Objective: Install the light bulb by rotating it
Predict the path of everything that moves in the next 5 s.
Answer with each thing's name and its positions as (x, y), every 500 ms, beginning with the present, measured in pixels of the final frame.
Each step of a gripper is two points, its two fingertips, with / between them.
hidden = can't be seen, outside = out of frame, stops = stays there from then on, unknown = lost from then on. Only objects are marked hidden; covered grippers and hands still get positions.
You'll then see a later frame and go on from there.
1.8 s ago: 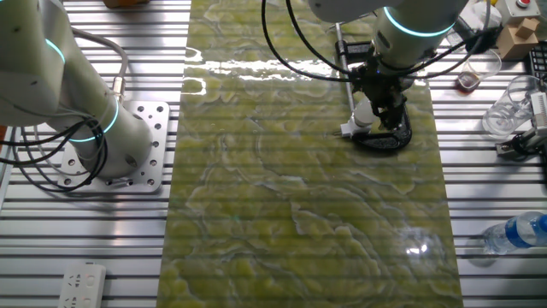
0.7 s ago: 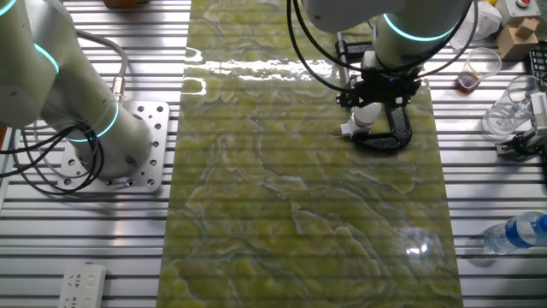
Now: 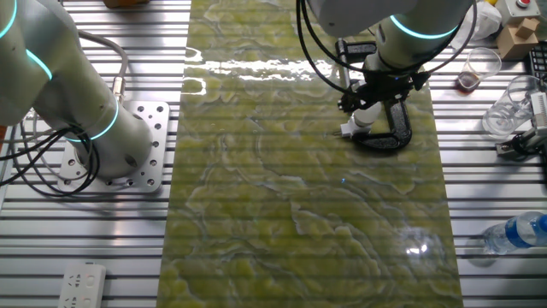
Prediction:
gripper: (350, 113)/(384, 107) (353, 113)/(379, 109) (354, 114)/(378, 110) (356, 113)/(376, 111) (356, 111)/(376, 113) (357, 108)/(375, 116) (358, 106)/(373, 119) (361, 105)/(370, 122) (363, 105)/(367, 123) (365, 105)/(366, 123) (363, 100)/(369, 126)

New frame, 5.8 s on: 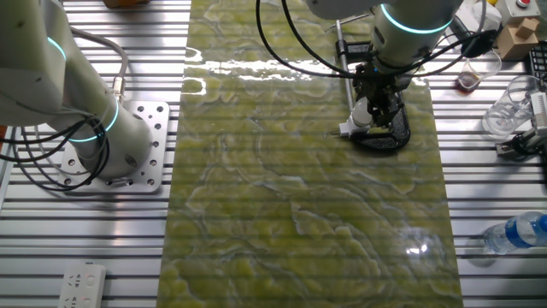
gripper: (359, 101)/(373, 125) (360, 101)/(373, 125) (359, 101)/(373, 125) (358, 100)/(374, 126) (353, 101)/(380, 125) (349, 107)/(384, 118) (349, 113)/(384, 111) (352, 115)/(379, 109) (356, 114)/(375, 111) stops

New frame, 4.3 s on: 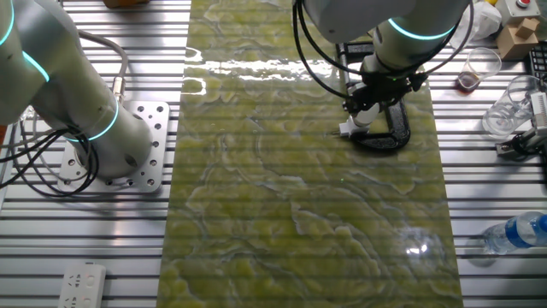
gripper: (355, 114)/(375, 111) (355, 112)/(375, 113) (356, 109)/(375, 117) (358, 107)/(373, 120) (360, 105)/(370, 122) (362, 105)/(368, 123) (362, 104)/(368, 123) (357, 99)/(376, 127) (351, 104)/(382, 123) (352, 112)/(380, 116) (352, 114)/(379, 113)

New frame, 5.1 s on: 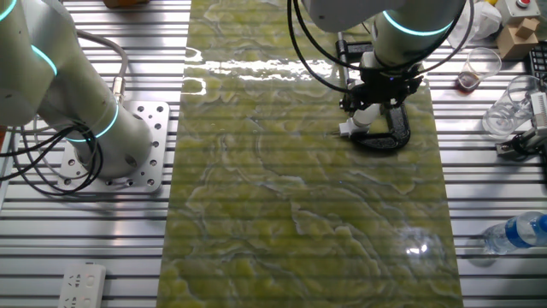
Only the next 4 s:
gripper: (352, 114)/(379, 113) (355, 114)/(375, 114) (355, 112)/(375, 115) (355, 110)/(374, 118) (357, 108)/(372, 120) (360, 106)/(370, 122) (360, 105)/(369, 123) (358, 104)/(372, 124) (361, 85)/(382, 116)

